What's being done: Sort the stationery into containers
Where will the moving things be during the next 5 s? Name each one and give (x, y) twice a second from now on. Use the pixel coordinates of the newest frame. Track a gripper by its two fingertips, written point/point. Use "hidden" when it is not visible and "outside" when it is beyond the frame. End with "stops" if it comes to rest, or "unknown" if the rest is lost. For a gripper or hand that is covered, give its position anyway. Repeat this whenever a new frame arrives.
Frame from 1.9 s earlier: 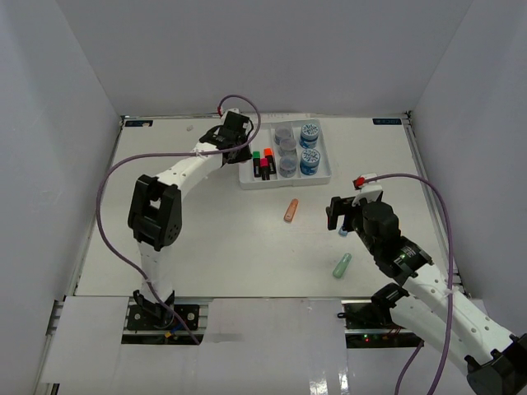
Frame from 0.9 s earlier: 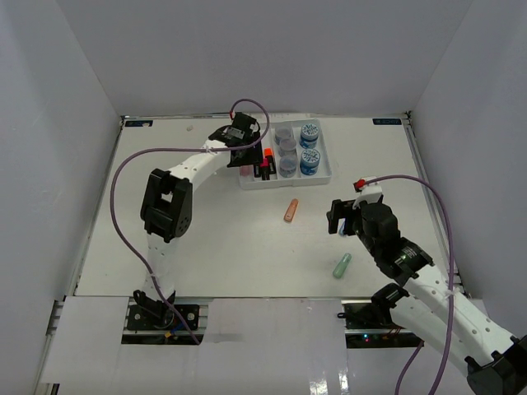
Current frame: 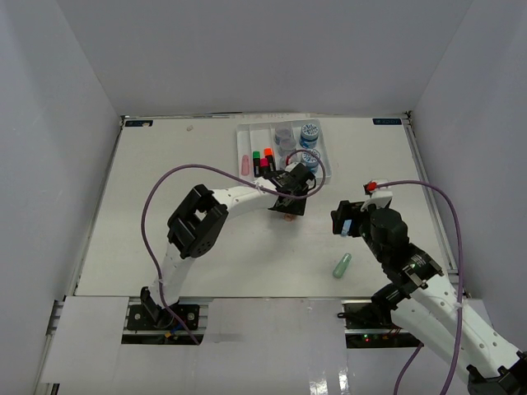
orange correction tape: (291, 210) (284, 210) (265, 185) (242, 144) stops
left gripper: (278, 211)/(301, 215) (278, 213)/(290, 215) (261, 190)/(271, 190) (238, 150)/(248, 148) (238, 147)/(248, 146) (239, 145)/(252, 143) (224, 158)/(245, 154) (196, 182)/(218, 178) (192, 193)/(214, 189) (190, 192)/(213, 188) (188, 192)/(210, 188)
right gripper: (336, 233)/(353, 236) (336, 234)/(353, 236) (335, 234)/(351, 236) (333, 234)/(350, 236) (332, 236)/(348, 237) (331, 236)/(348, 238) (332, 235)/(349, 238) (333, 231)/(349, 236) (334, 230)/(346, 234) (307, 204)/(316, 207) (266, 176)/(275, 178)

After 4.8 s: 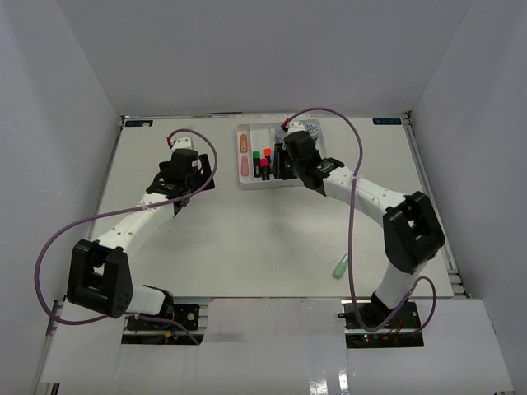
green correction tape: (342, 265) (342, 265) (342, 265) (342, 265) (342, 267) (334, 291) (335, 289) (335, 289) (335, 289) hidden hidden
left gripper: (188, 192)/(211, 188) (188, 192)/(210, 188) (188, 192)/(210, 188) (188, 191)/(211, 187) (186, 190)/(209, 186) (187, 190)/(210, 185) (200, 197)/(222, 192) (264, 241)/(285, 232) (310, 287)/(335, 277) (320, 299)/(347, 296) (324, 294)/(345, 292)
right gripper: (276, 177)/(285, 179) (250, 174)/(258, 177) (241, 173)/(250, 175) (281, 188)/(297, 191) (317, 239)/(334, 246) (332, 258)/(348, 267) (332, 256)/(349, 260) (339, 216)/(358, 220) (358, 216)/(378, 220) (358, 224)/(377, 227) (355, 227)/(374, 230)

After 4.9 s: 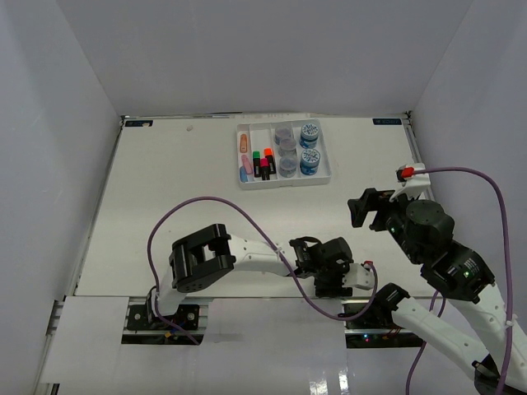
left gripper: (321, 295)/(348, 294) (320, 286)/(332, 283) (279, 255)/(288, 250) (255, 192)/(264, 190) (240, 151)/(249, 149) (237, 148)/(246, 146) (230, 148)/(246, 144) (203, 149)/(225, 144) (162, 212)/(181, 205) (157, 234)/(177, 226) (159, 234)/(179, 226)
right gripper: (356, 226)/(375, 230) (355, 227)/(374, 230) (355, 223)/(374, 228) (348, 223)/(367, 227) (337, 225)/(355, 227) (334, 226)/(352, 229) (335, 227)/(352, 229) (344, 227)/(361, 229) (369, 230)/(387, 236) (372, 237)/(389, 244) (371, 238)/(389, 244)

